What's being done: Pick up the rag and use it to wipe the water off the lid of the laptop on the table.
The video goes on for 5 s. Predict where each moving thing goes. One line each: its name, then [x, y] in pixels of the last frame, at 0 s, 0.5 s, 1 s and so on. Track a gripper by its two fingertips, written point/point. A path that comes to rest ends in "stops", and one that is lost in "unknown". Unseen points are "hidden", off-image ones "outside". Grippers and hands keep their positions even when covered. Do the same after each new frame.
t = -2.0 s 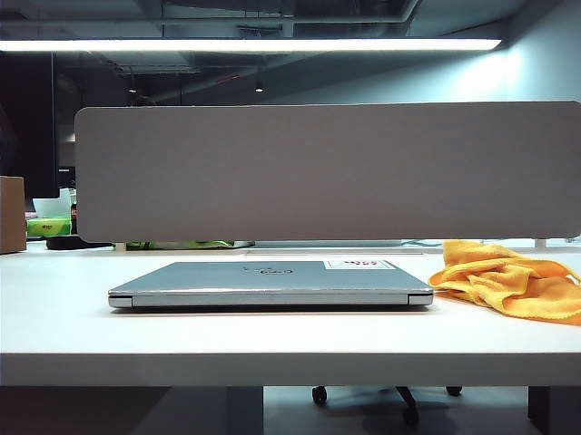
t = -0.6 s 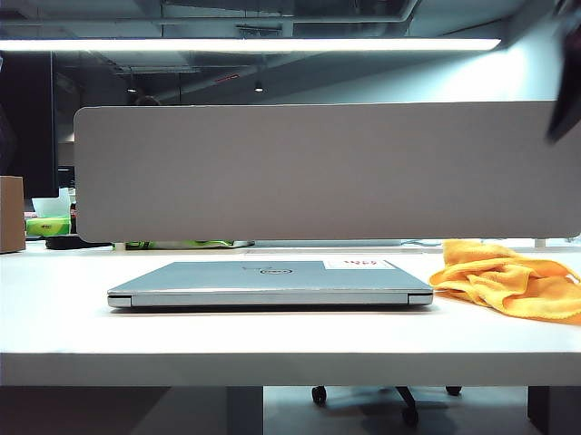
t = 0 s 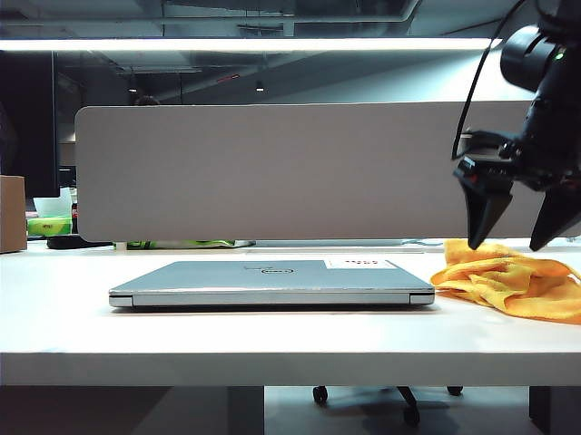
yellow rag: [509, 285] [509, 285] [502, 263] [346, 177] [257, 234] [253, 251] [350, 222] [455, 175] [474, 249] [476, 278] [476, 278]
robot's right gripper: [476, 251]/[537, 251] [502, 288]/[549, 281] [519, 243]/[521, 242] [343, 108]/[345, 108] [255, 230]/[257, 230] [269, 266]/[271, 266] [367, 194]/[369, 193] [463, 103]/[465, 102] [468, 129]/[528, 109] [506, 74]/[509, 73] [528, 5]/[530, 5]

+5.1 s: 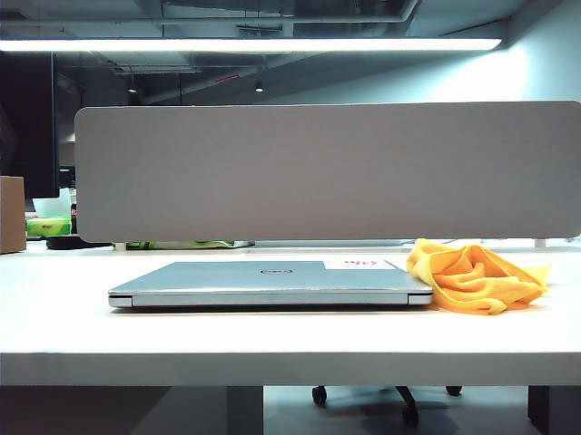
robot's right gripper: [530, 0]/[532, 0] outside outside [548, 65]/[550, 66] [522, 121]/[555, 132] [533, 128]/[565, 135] outside outside outside outside outside

